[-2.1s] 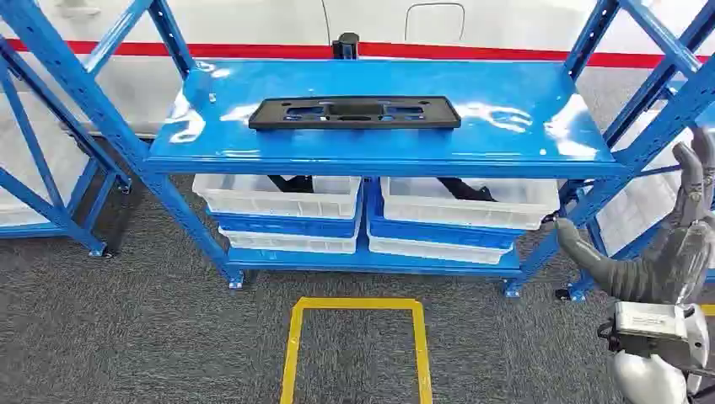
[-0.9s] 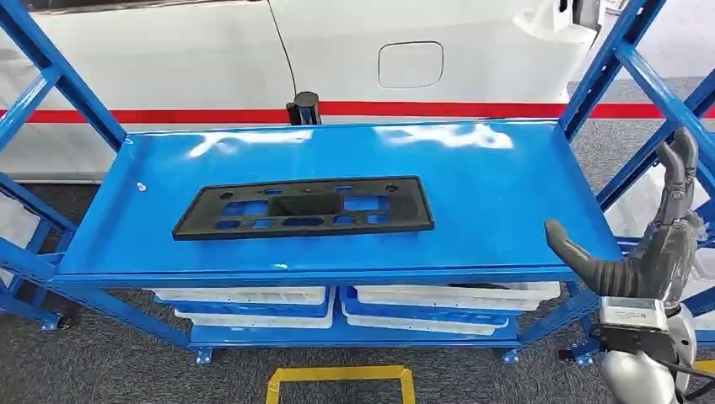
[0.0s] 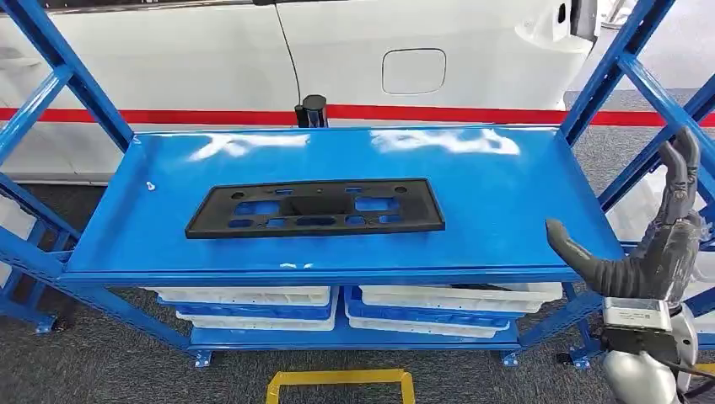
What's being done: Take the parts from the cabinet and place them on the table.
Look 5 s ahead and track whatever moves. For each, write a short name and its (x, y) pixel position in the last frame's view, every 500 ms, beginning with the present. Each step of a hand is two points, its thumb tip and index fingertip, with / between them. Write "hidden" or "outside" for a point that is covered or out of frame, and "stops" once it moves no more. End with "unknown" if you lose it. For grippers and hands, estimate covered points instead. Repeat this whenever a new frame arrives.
black license plate bracket: (316, 208) (323, 210) (295, 220) (299, 225) (303, 230) (307, 235) (308, 235) (308, 235) (308, 235) (309, 235) (314, 221)
right robot hand: (551, 222)/(664, 145) (550, 225)/(664, 148) (552, 227)/(664, 148) (508, 248)/(584, 170) (465, 270)/(503, 192) (421, 291)/(423, 213) (380, 306)/(365, 228) (356, 285)/(334, 208) (334, 273)/(318, 201) (333, 277)/(316, 209) (341, 244)/(331, 209)

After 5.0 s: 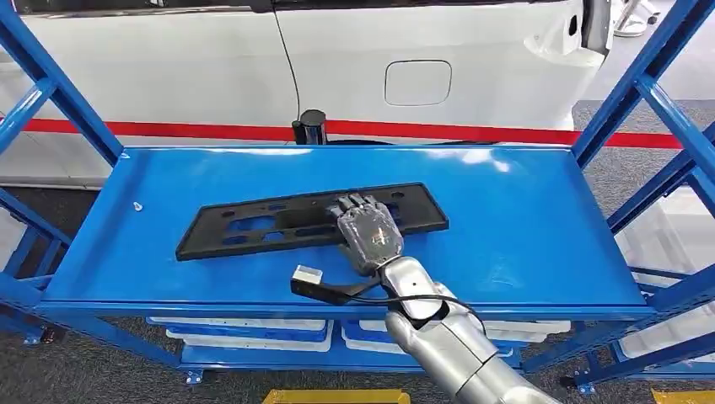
black license plate bracket: (314, 221) (365, 196) (416, 170) (462, 168) (500, 200) (538, 233) (541, 255) (520, 270) (519, 296) (599, 268) (566, 235)
right robot hand: (341, 244)/(331, 209) (402, 224)/(397, 194) (464, 204)/(464, 179) (519, 205)/(523, 182) (564, 236)/(570, 213) (610, 268)/(618, 244) (613, 289)/(620, 269) (589, 303)/(591, 288) (582, 324)/(584, 310) (656, 317)/(654, 299) (632, 278)/(632, 257)

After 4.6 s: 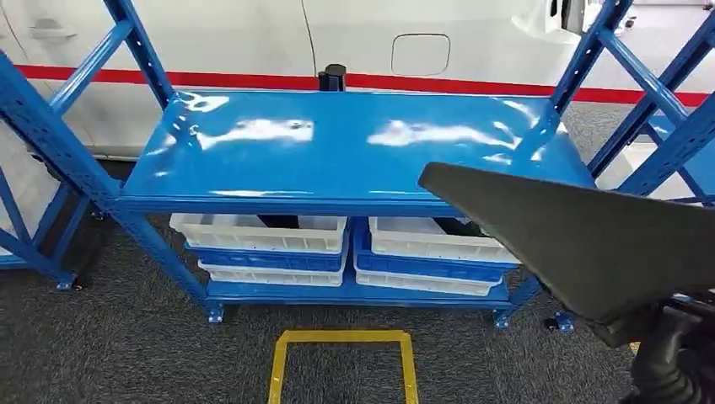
black license plate bracket: (614, 262) (554, 229) (502, 186) (464, 129) (475, 135) (494, 147) (505, 154) (519, 159) (519, 167) (519, 168) (519, 173)
right robot hand: (670, 316)/(668, 297) (622, 268)/(623, 247) (571, 207)/(572, 187) (514, 126)/(515, 109) (527, 139)/(529, 121) (548, 151)/(552, 132) (557, 156)/(560, 136) (572, 161)/(576, 143) (575, 169)/(579, 151) (575, 172)/(581, 152) (576, 177)/(582, 157)

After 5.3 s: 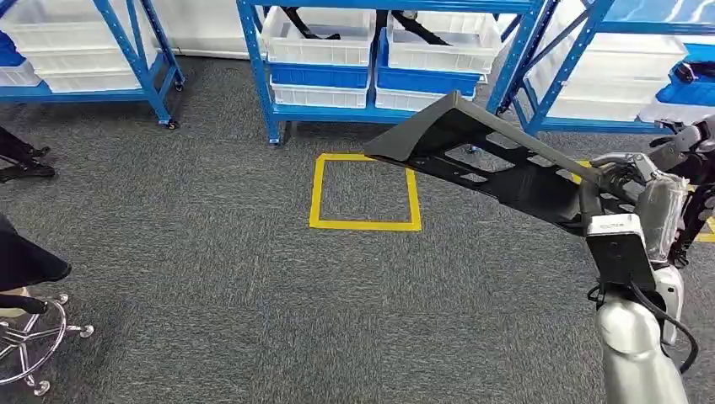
black license plate bracket: (530, 183) (536, 176) (537, 166) (545, 171) (553, 175) (549, 192) (541, 257) (523, 312) (525, 335) (541, 329) (577, 306)
right robot hand: (588, 184)/(592, 164) (593, 176)/(599, 161) (598, 169)/(602, 153) (604, 179)/(609, 164) (611, 189)/(617, 175) (600, 212)/(609, 200) (582, 258)/(598, 233) (603, 292)/(591, 261) (618, 318)/(610, 282) (622, 324)/(619, 287) (647, 313)/(649, 278)

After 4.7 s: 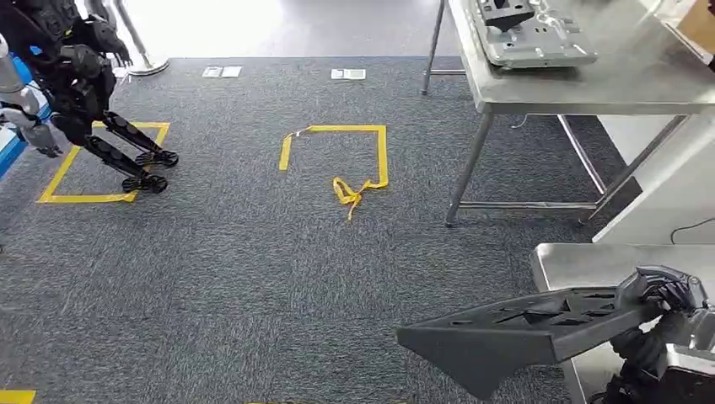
black license plate bracket: (547, 327) (596, 293) (627, 287) (642, 296) (654, 303) (663, 301) (664, 290) (664, 276) (664, 261) (649, 198) (590, 177)
right robot hand: (623, 326)/(622, 289) (663, 304)/(666, 271) (690, 308)/(698, 281) (702, 323)/(711, 300) outside outside outside outside (688, 281)/(706, 258) (678, 203)/(689, 171) (610, 189)/(612, 161)

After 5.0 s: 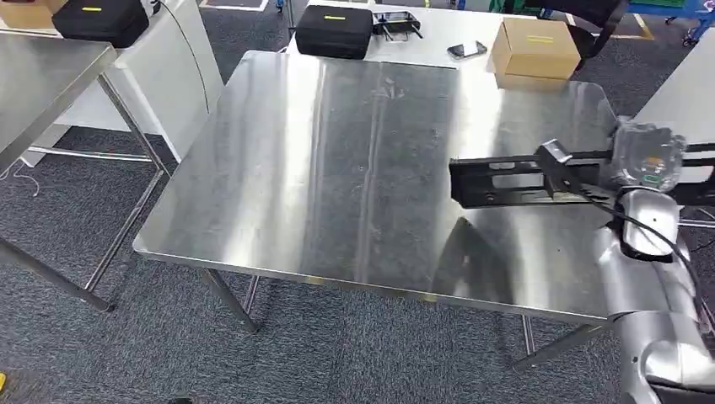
black license plate bracket: (590, 177) (557, 194) (524, 210) (497, 224) (495, 227) (493, 230) (533, 228) (601, 224) (601, 216) (556, 207) (512, 197)
right robot hand: (610, 189)/(612, 161) (572, 202)/(572, 173) (533, 216)/(532, 186) (502, 228)/(499, 198) (500, 233)/(499, 205) (498, 238)/(499, 212) (544, 237)/(549, 210) (622, 231)/(633, 201) (622, 223)/(631, 191) (570, 213)/(574, 181) (518, 203)/(516, 170)

